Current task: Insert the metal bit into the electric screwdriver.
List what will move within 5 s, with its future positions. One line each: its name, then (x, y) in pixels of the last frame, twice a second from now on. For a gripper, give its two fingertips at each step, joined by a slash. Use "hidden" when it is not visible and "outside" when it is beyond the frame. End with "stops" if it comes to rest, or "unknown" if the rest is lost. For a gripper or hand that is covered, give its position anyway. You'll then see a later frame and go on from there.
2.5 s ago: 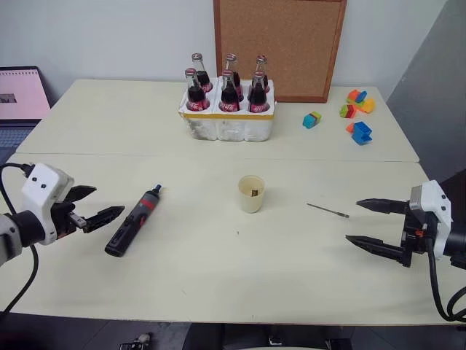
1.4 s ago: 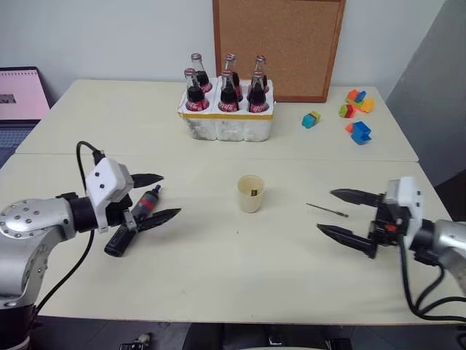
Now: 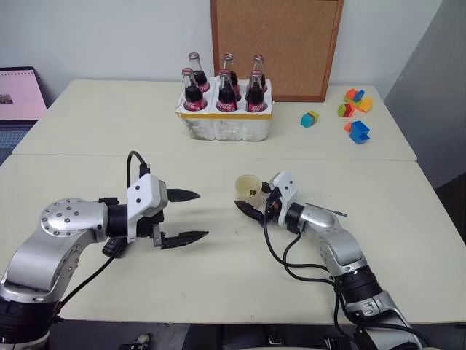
cream plastic cup: (248, 193) (251, 190) (299, 170) (379, 170) (385, 177) stops
left gripper: (201, 196)/(209, 233) (204, 194)/(213, 230) (224, 178)/(235, 215) (275, 186)/(282, 226) (288, 187)/(292, 227) (282, 176)/(289, 215) (252, 167)/(263, 199) (200, 180)/(213, 201) (149, 194)/(163, 202) (139, 200)/(159, 209) (141, 201)/(156, 207)
right gripper: (258, 182)/(234, 201) (260, 181)/(237, 197) (307, 163)/(283, 175) (390, 165)/(363, 169) (396, 168)/(367, 172) (413, 150)/(372, 156) (390, 147)/(353, 163) (323, 178)/(300, 208) (257, 210)/(247, 254) (243, 216)/(236, 263) (244, 216)/(236, 263)

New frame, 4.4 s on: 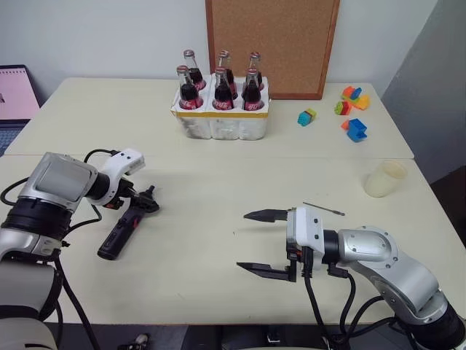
black electric screwdriver: (127, 225) (127, 222) (132, 216) (136, 218) (140, 221) (141, 222) (138, 220) (195, 184) (222, 175) (239, 175) (242, 175)
left gripper: (138, 199)/(159, 209) (141, 202)/(155, 209) (145, 195)/(159, 201) (153, 198)/(167, 208) (161, 202)/(174, 215) (165, 202)/(176, 215) (165, 201)/(174, 214) (213, 159)/(222, 171) (231, 149)/(242, 159) (240, 149)/(251, 158) (244, 150)/(256, 159)
right gripper: (243, 217)/(236, 263) (244, 216)/(237, 262) (243, 217)/(235, 263) (245, 216)/(237, 263) (246, 216)/(240, 263) (247, 216)/(241, 263) (247, 217)/(241, 264) (271, 200)/(263, 245) (288, 182)/(276, 225) (301, 164)/(285, 206) (324, 182)/(313, 213)

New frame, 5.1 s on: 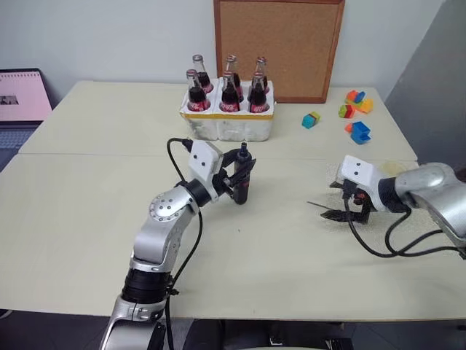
black electric screwdriver: (242, 175) (245, 176) (246, 176) (249, 176) (261, 174) (262, 189) (255, 192) stops
thin metal bit: (328, 209) (330, 209) (330, 209) (323, 205) (307, 156) (290, 131) (267, 132) (256, 136) (261, 134) (257, 141) (257, 141)
left gripper: (245, 149)/(257, 159) (250, 152)/(261, 163) (250, 152)/(263, 163) (255, 149)/(267, 161) (264, 145)/(278, 156) (266, 161)/(279, 176) (258, 165)/(270, 180) stops
right gripper: (329, 186)/(320, 215) (330, 197)/(325, 217) (329, 206)/(328, 210) (320, 202)/(318, 205) (305, 154)/(304, 157) (290, 130)/(287, 134) (267, 130)/(265, 135) (255, 133)/(253, 138) (260, 133)/(258, 137) (256, 140)/(253, 144) (256, 143)/(253, 147)

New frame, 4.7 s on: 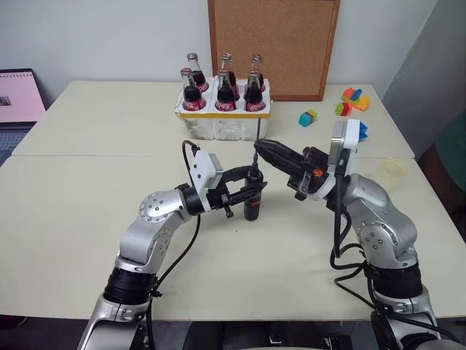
right gripper: (256, 140)/(253, 144) (255, 145)/(253, 149) (256, 149)/(253, 153) (259, 150)/(256, 154) (257, 149)/(254, 152) (258, 148)/(255, 152) (255, 147)/(252, 151) (252, 147)/(249, 151) (251, 149)/(248, 153) (253, 151)/(250, 155) (252, 154)/(249, 158)

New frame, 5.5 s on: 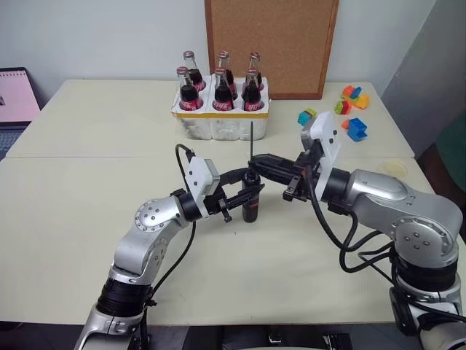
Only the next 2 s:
black electric screwdriver: (251, 195) (243, 179) (218, 168) (213, 169) (215, 171)
thin metal bit: (251, 147) (252, 144) (264, 165) (266, 175) (266, 180)
left gripper: (252, 168)/(265, 184) (248, 156)/(257, 172) (235, 161)/(236, 175) (234, 163)/(234, 182) (236, 162)/(237, 188)
right gripper: (251, 157)/(248, 162) (287, 131)/(266, 154) (313, 150)/(294, 187) (316, 161)/(299, 200) (314, 167)/(300, 207)

